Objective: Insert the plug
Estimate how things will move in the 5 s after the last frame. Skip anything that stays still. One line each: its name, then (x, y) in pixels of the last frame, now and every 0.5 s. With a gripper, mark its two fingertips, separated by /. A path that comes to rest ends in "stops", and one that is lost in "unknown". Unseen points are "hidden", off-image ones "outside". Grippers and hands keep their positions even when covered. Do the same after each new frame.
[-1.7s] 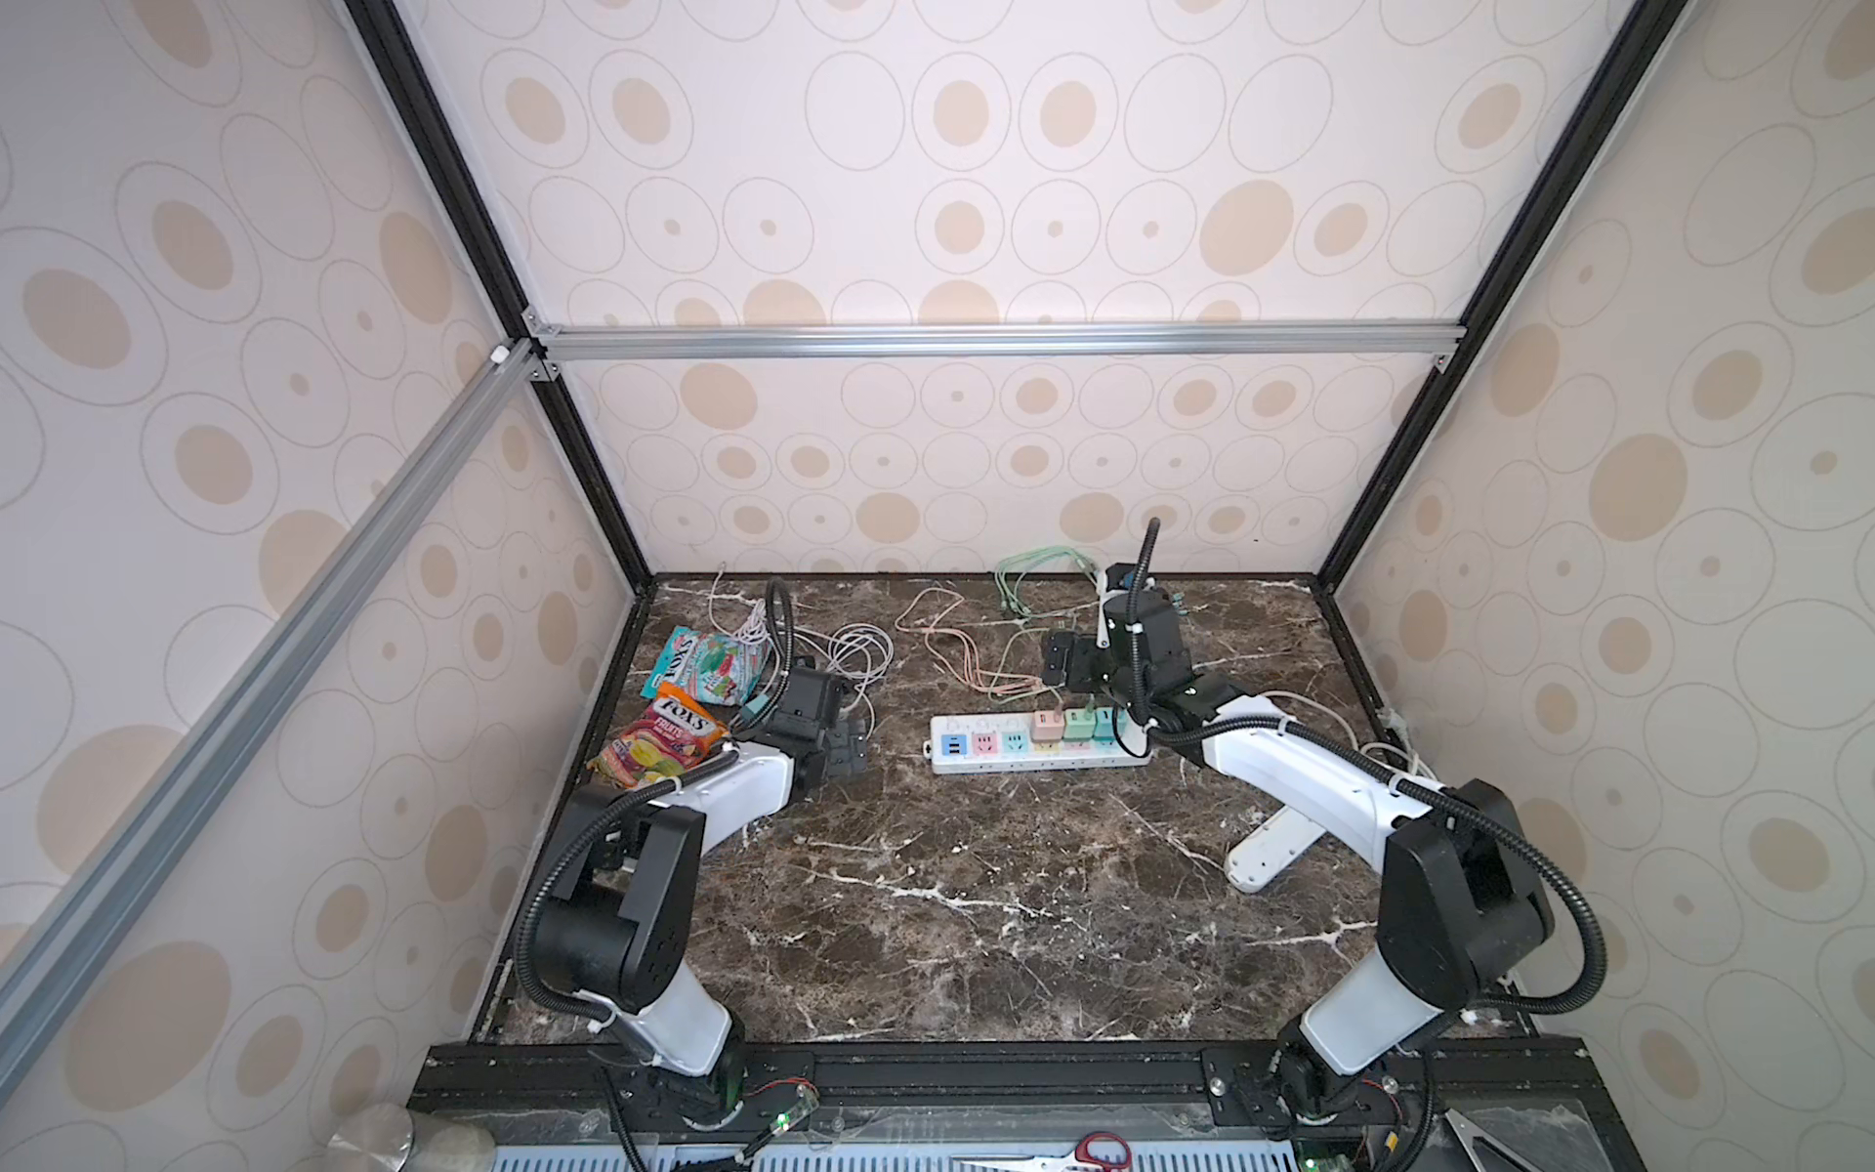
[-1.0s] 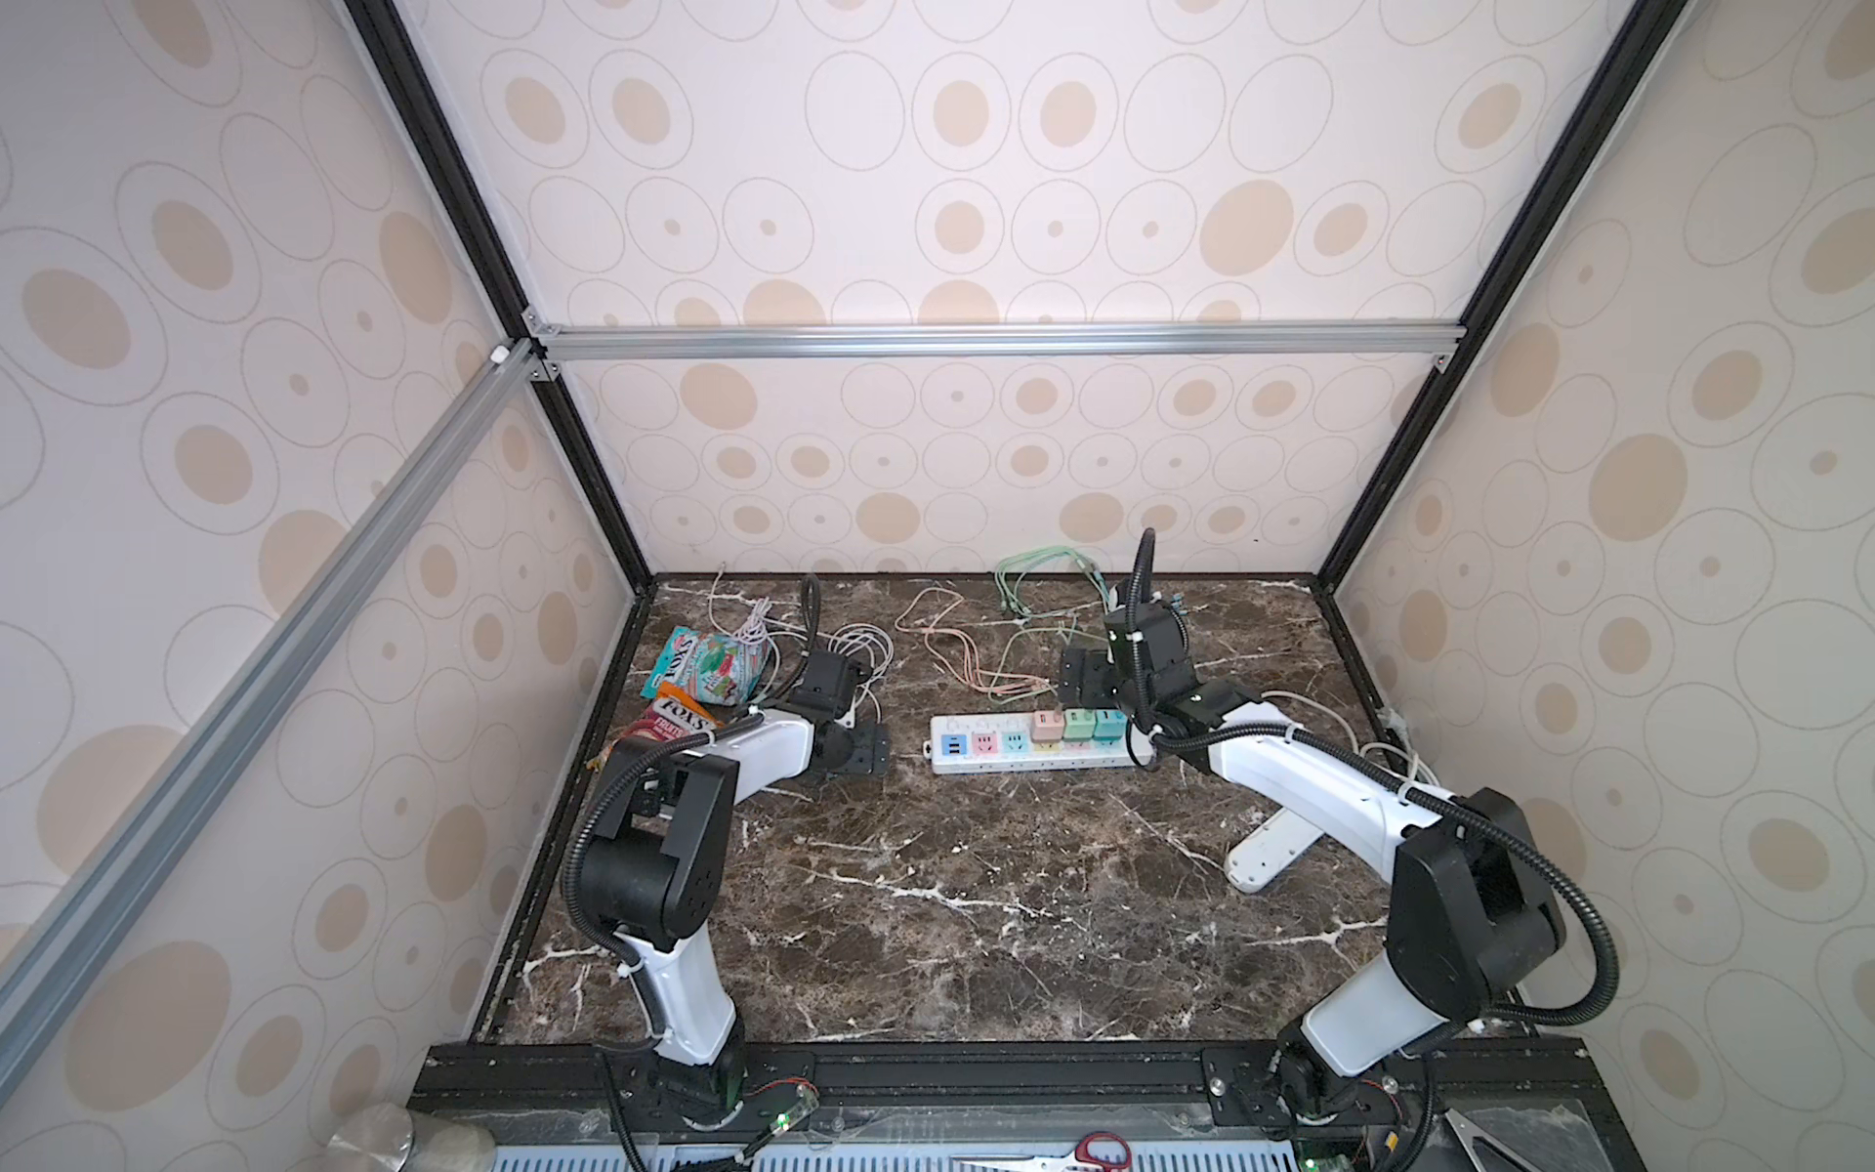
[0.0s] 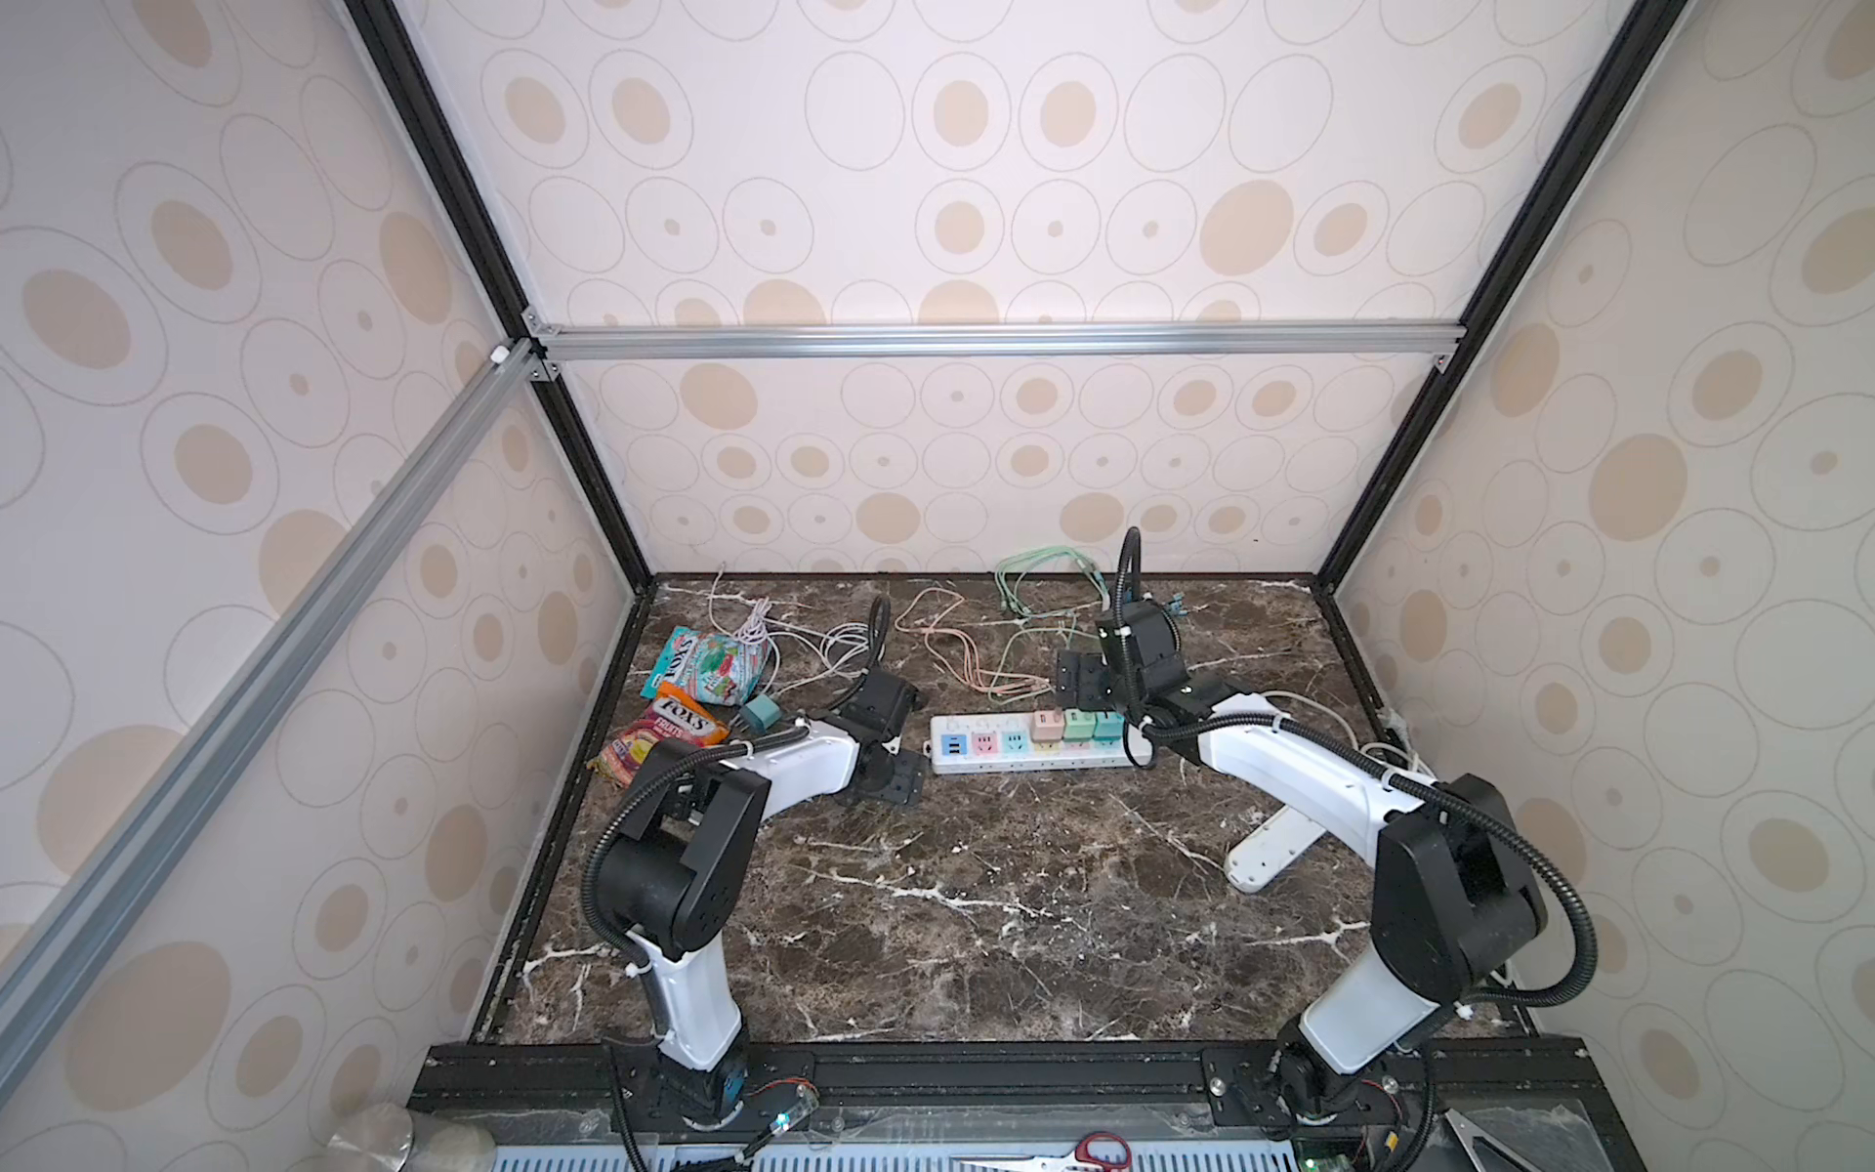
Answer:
teal charger plug: hidden hidden hidden (905, 706) (908, 652) (910, 613) (908, 603) (916, 606) (921, 606) (907, 532) (905, 504)
robot's left gripper: (856, 772)/(910, 784) (874, 768)/(901, 777) (875, 769)/(901, 778) (882, 732)/(909, 741) (892, 661)/(922, 669) (901, 628)/(932, 636) (908, 621)/(937, 630) (897, 617)/(925, 628) (916, 631)/(943, 641) (895, 543)/(926, 555) (895, 518)/(927, 532)
robot's right gripper: (1064, 662)/(1134, 663) (1065, 664)/(1135, 663) (1064, 664)/(1135, 663) (1034, 665)/(1101, 656) (959, 688)/(1013, 652) (895, 703)/(936, 655) (871, 663)/(900, 628) (914, 560)/(914, 560) (995, 452)/(1001, 450) (884, 652)/(926, 602) (816, 627)/(852, 590)

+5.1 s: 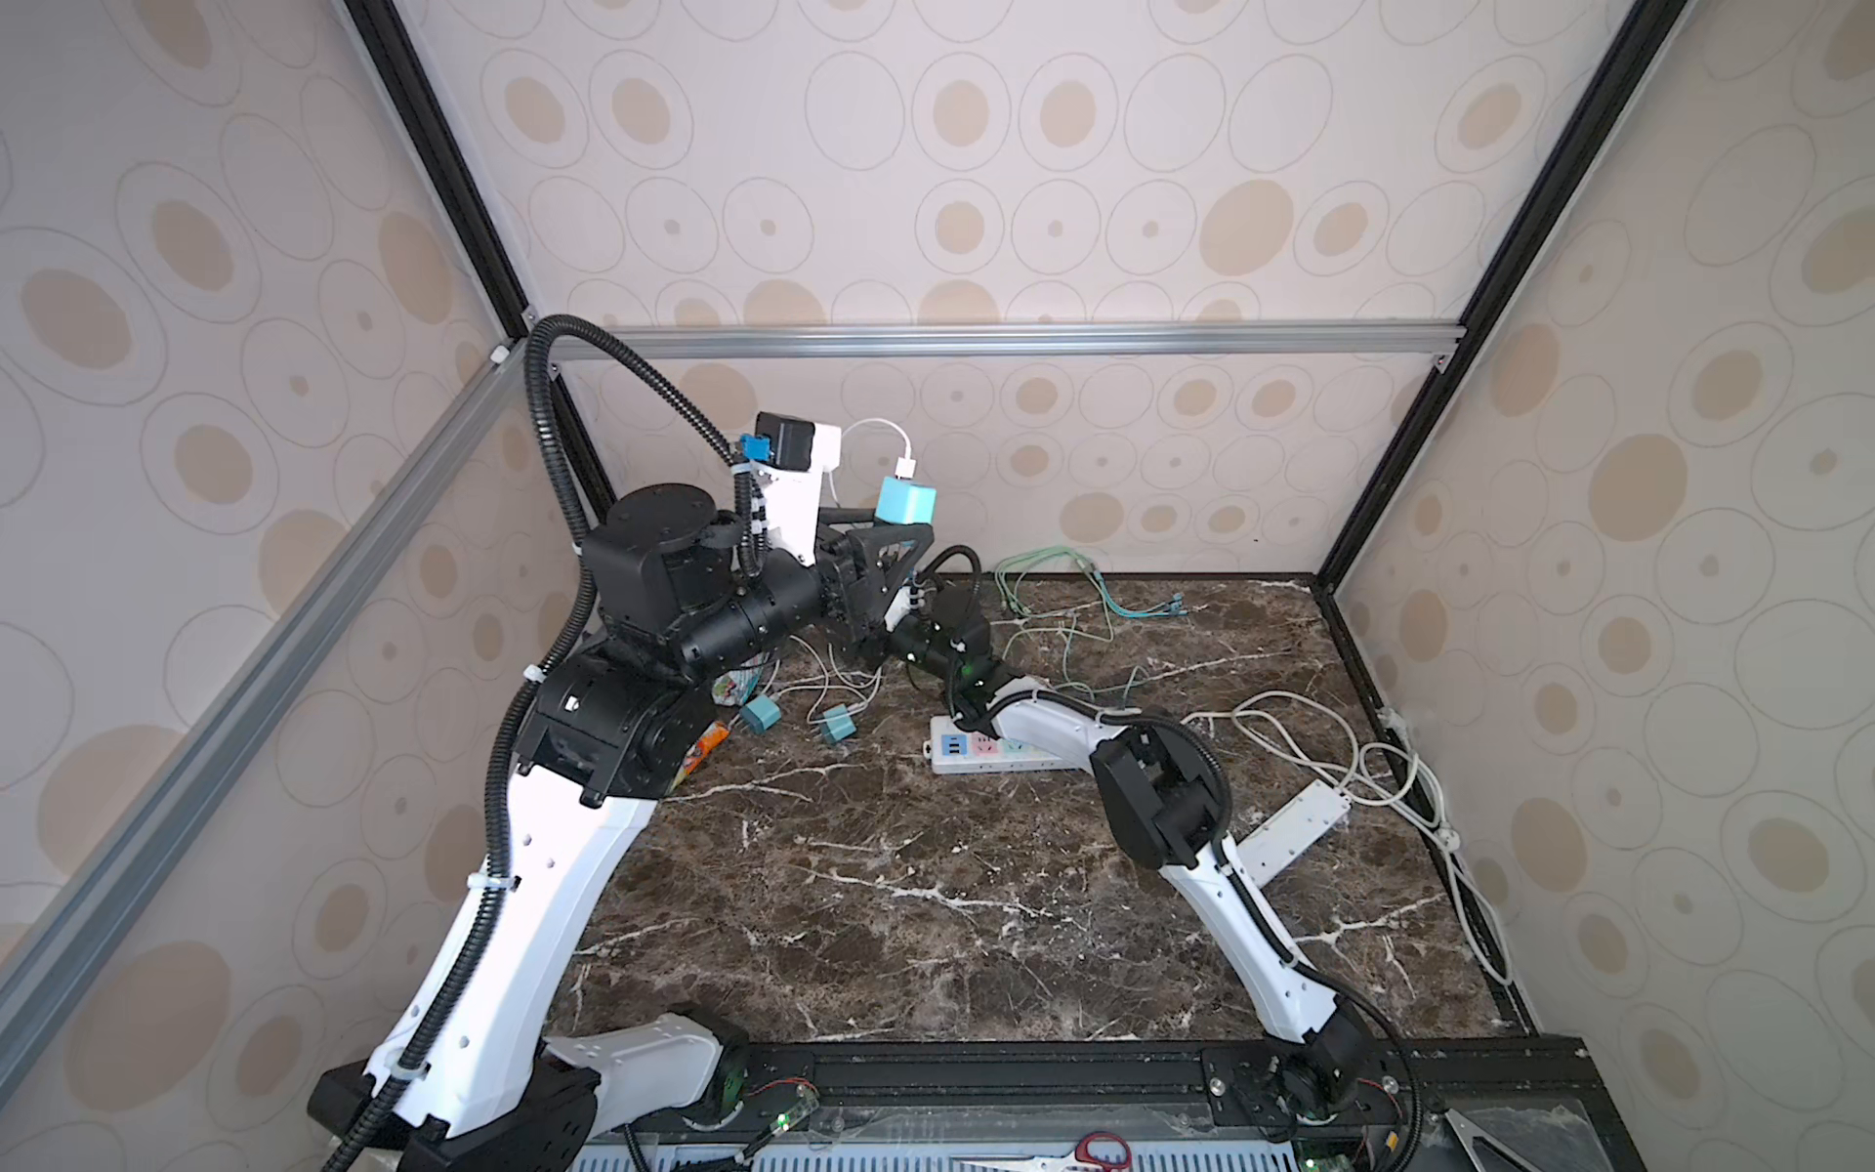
teal charger plug: (905, 501) (847, 502) (788, 504) (815, 536) (882, 519) (876, 448) (955, 563) (976, 611) (988, 654) stops
teal charger plug: (838, 724) (855, 721) (873, 718) (875, 737) stops
robot's left gripper: (894, 518)/(925, 531) (780, 519)/(821, 522) (772, 522)/(814, 525) (785, 548)/(826, 552) (860, 537)/(892, 538) (866, 465)/(895, 465) (936, 571)/(960, 584) (967, 609)/(985, 630) (976, 652)/(989, 679) stops
robot's right gripper: (810, 614)/(840, 584) (827, 458)/(827, 458) (883, 371)/(884, 370) (851, 533)/(852, 533) (933, 517)/(970, 503) (1001, 599)/(1044, 567) (1011, 584)/(1060, 569) (1016, 623)/(1059, 618) (1012, 628)/(1035, 626) (1004, 651)/(1017, 651) (995, 657)/(1003, 656)

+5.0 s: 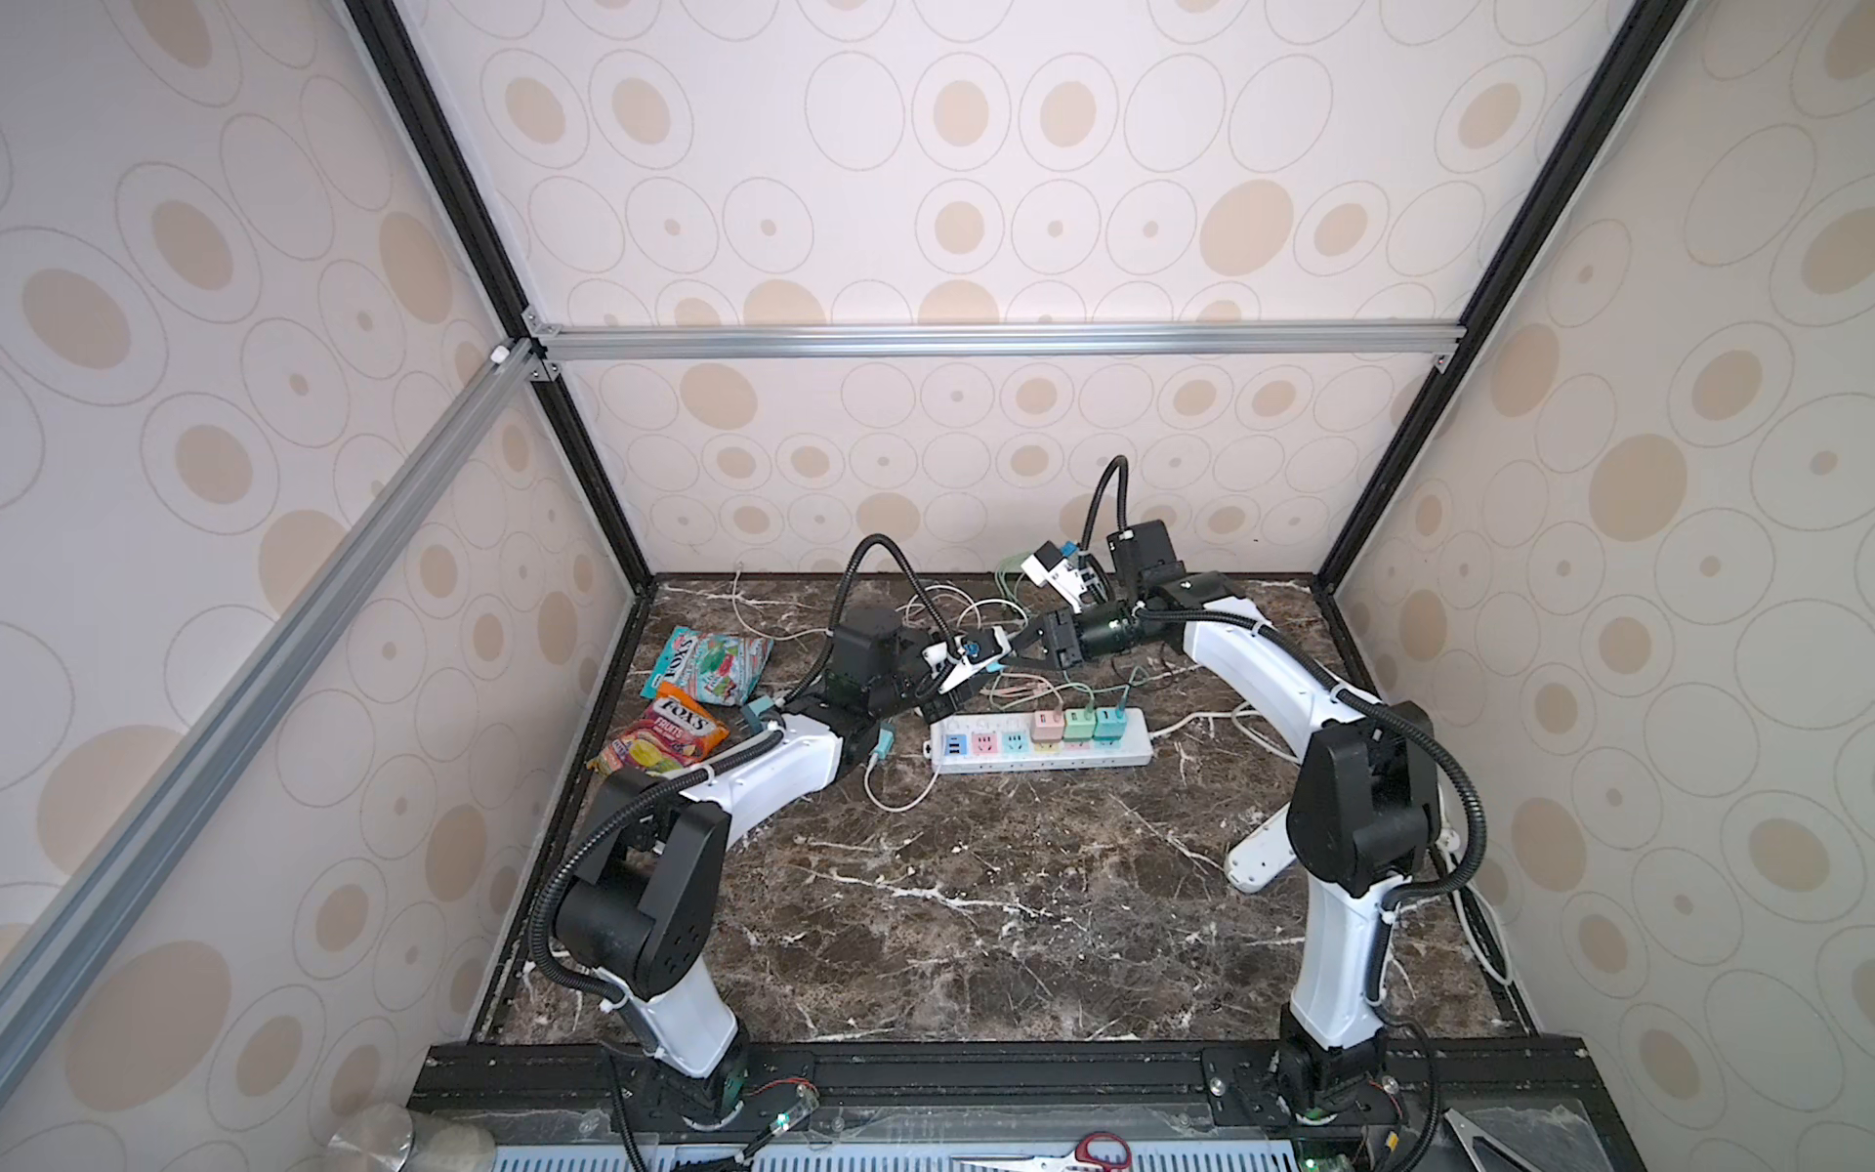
teal charger plug: (990, 656) (993, 663) (993, 693) (1004, 723) stops
robot's left gripper: (985, 642)/(997, 671) (970, 634)/(997, 688) (903, 628)/(962, 684) (819, 635)/(896, 667) (789, 659)/(870, 682) (791, 662)/(871, 685) (791, 663)/(871, 686) (794, 665)/(873, 689) (804, 672)/(881, 695) (808, 711)/(878, 710) (838, 730)/(899, 728)
robot's right gripper: (996, 657)/(1004, 656) (994, 662)/(1001, 658) (998, 691)/(1001, 678) (1011, 734)/(1010, 719) (1018, 728)/(1016, 712) (1017, 726)/(1015, 711) (1020, 728)/(1017, 712) (1019, 730)/(1017, 715) (1012, 735)/(1011, 712) (1015, 745)/(1024, 675) (999, 733)/(1055, 699)

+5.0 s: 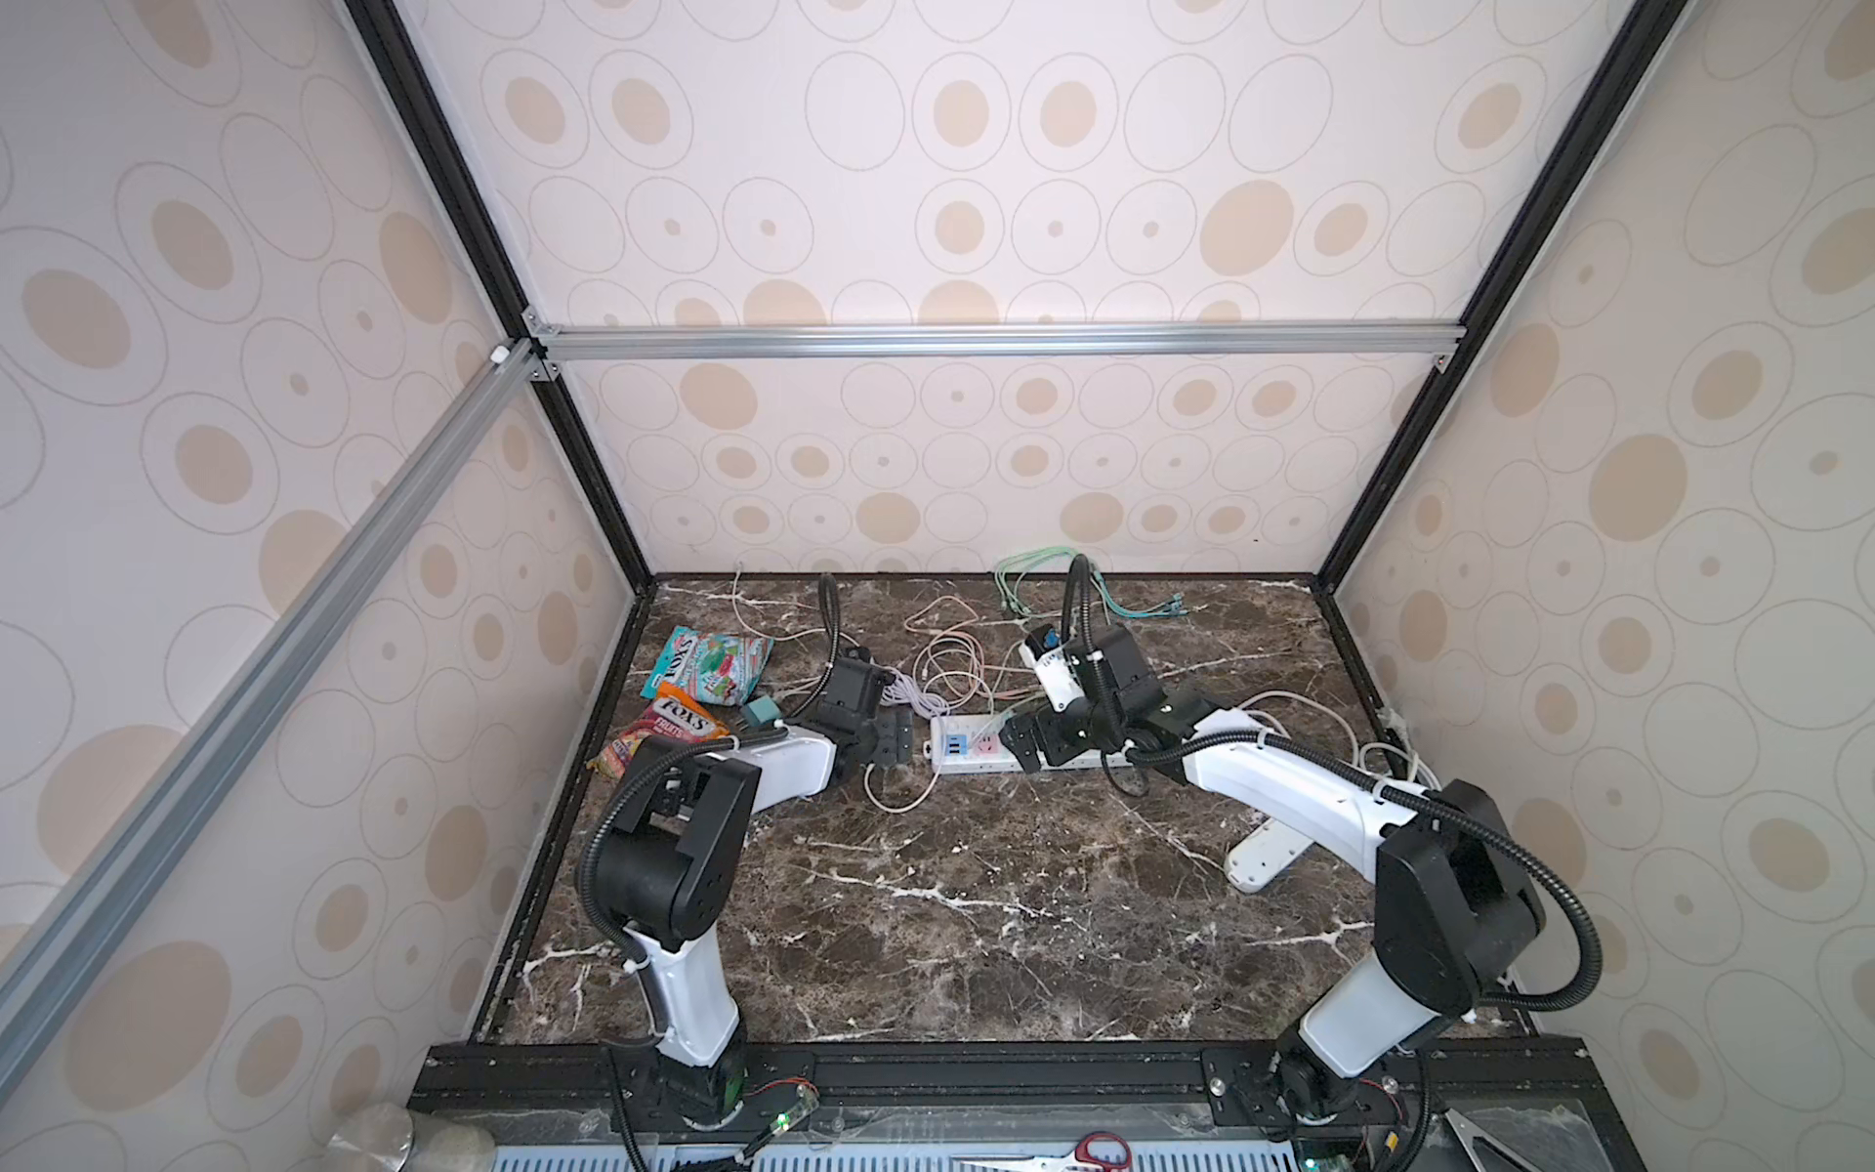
robot's left gripper: (840, 730)/(900, 728) (796, 750)/(848, 742) (746, 772)/(808, 753) (736, 763)/(804, 740) (732, 764)/(801, 741) (731, 765)/(800, 742) (733, 761)/(801, 737) (732, 760)/(801, 736) (733, 764)/(802, 742) (755, 761)/(826, 745) (778, 766)/(849, 756)
robot's right gripper: (1001, 731)/(1058, 701) (1048, 752)/(1115, 737) (1032, 771)/(1085, 778) (1015, 756)/(1039, 764) (1011, 729)/(1038, 736) (1024, 745)/(1072, 753) (1192, 791)/(1264, 826) (1238, 847)/(1302, 893) (1219, 853)/(1256, 887) (1116, 841)/(1147, 876) (1066, 823)/(1104, 874)

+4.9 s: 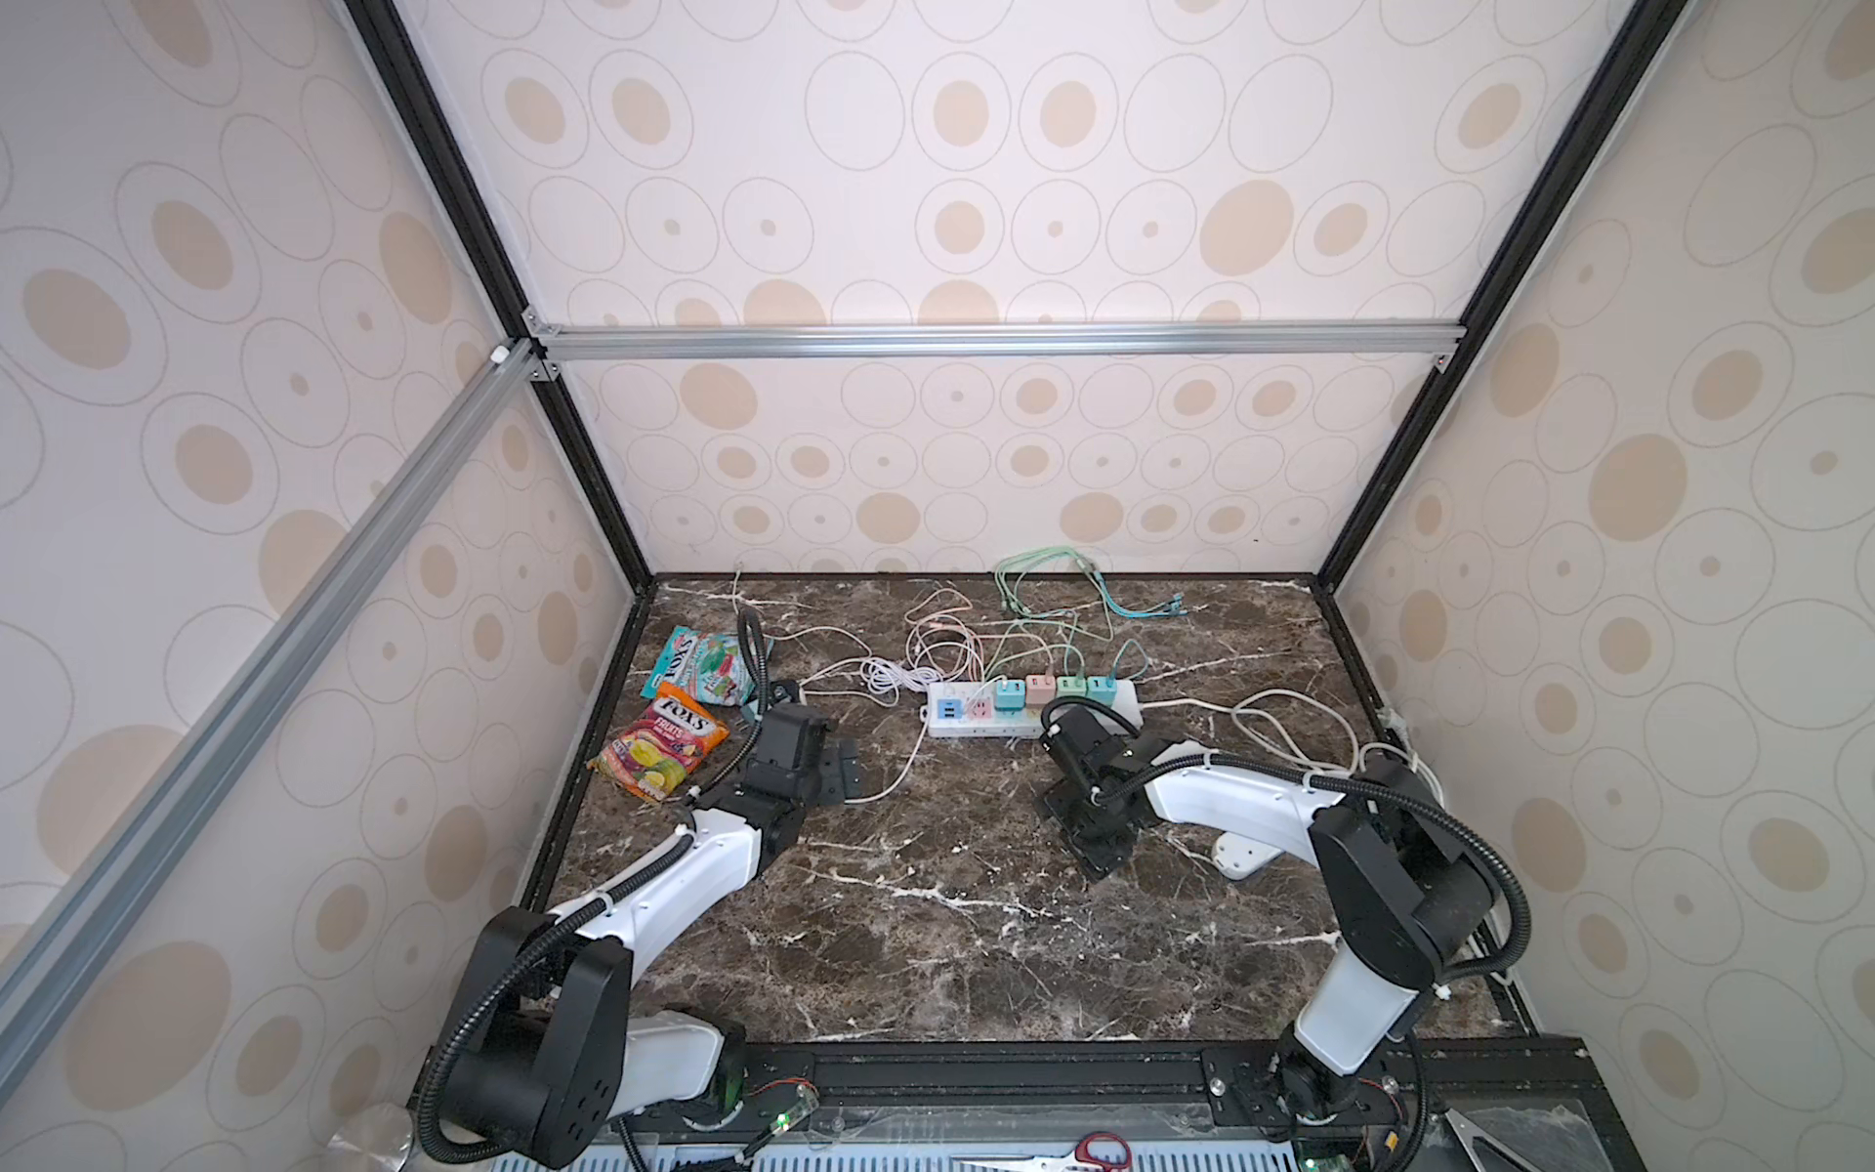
short white power strip with blue sockets: (1271, 826) (1269, 826) (1266, 826) (1205, 826) (1172, 828) (1150, 830) (1128, 832) (1128, 828) (1105, 783) (1093, 738) (1090, 744)
robot's left gripper: (776, 766)/(848, 755) (776, 764)/(847, 753) (773, 765)/(845, 753) (784, 762)/(856, 756) (827, 758)/(898, 768) (949, 761)/(1012, 800) (1069, 827)/(1106, 885) (1084, 827)/(1105, 860) (1060, 806)/(1086, 828) (1061, 772)/(1077, 775) (1072, 766)/(1083, 767)
robot's right gripper: (1046, 817)/(1080, 864) (1205, 820)/(1248, 883) (1224, 833)/(1257, 871) (1154, 832)/(1180, 865) (1052, 833)/(1082, 875) (1184, 777)/(1231, 827) (1187, 787)/(1230, 817) (1187, 768)/(1235, 801) (1170, 756)/(1225, 783) (1138, 727)/(1171, 736) (1109, 696)/(1122, 695)

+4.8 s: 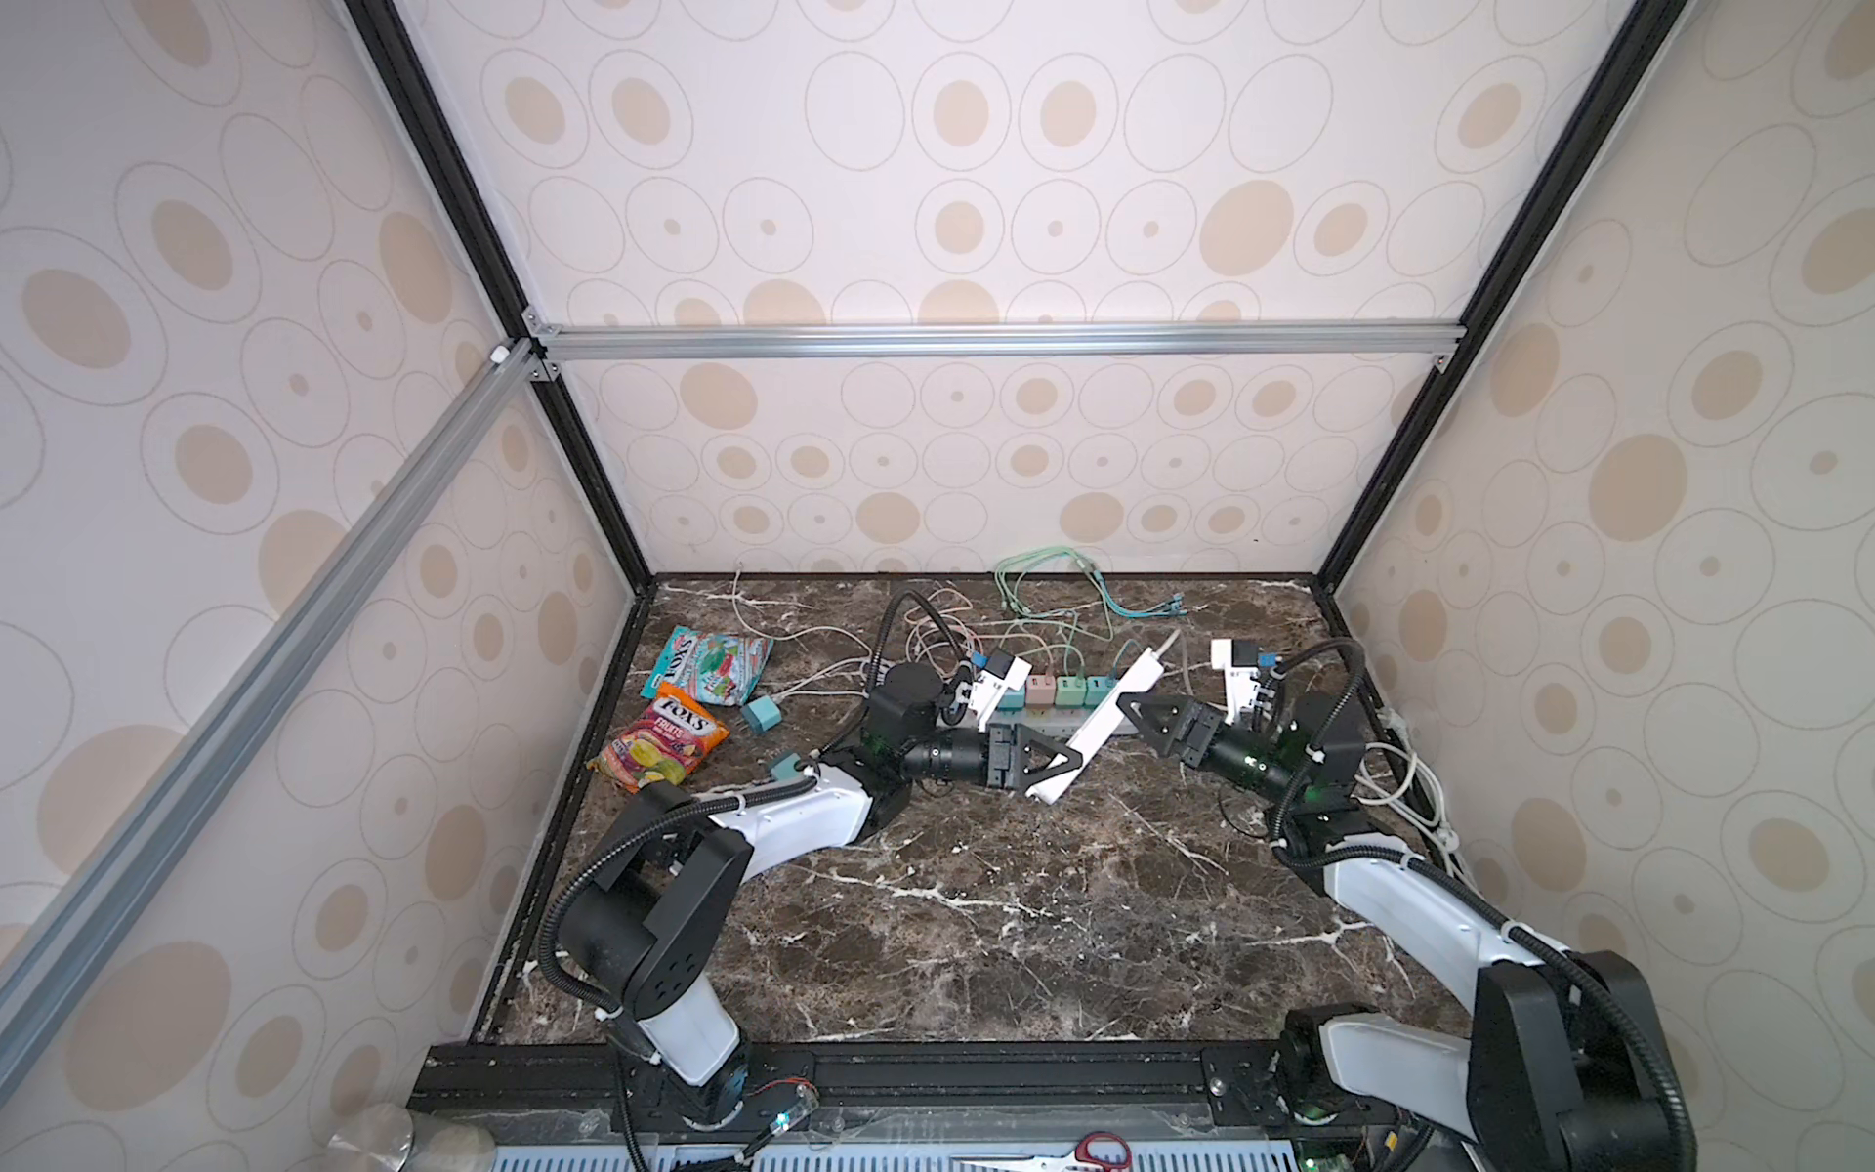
short white power strip with blue sockets: (1093, 727) (1085, 771) (1077, 815) (1069, 858) (1049, 867) (1037, 858) (1022, 844) (1016, 835) stops
robot's left gripper: (1068, 763)/(1080, 763) (1072, 770)/(1083, 774) (1003, 775)/(1058, 806) (988, 806)/(1042, 852) (1019, 847)/(1063, 907) (989, 837)/(1035, 895) (966, 822)/(1013, 877) (951, 812)/(1000, 864) (937, 797)/(990, 844) (830, 751)/(900, 762) (781, 740)/(847, 729)
robot's right gripper: (1123, 703)/(1143, 706) (1106, 691)/(1109, 695) (1106, 788)/(1132, 815) (1083, 817)/(1111, 860) (1089, 803)/(1128, 869) (1094, 763)/(1144, 817) (1024, 720)/(1078, 743) (1039, 754)/(1091, 782) (1068, 745)/(1119, 780) (1073, 704)/(1128, 731) (1069, 711)/(1123, 736)

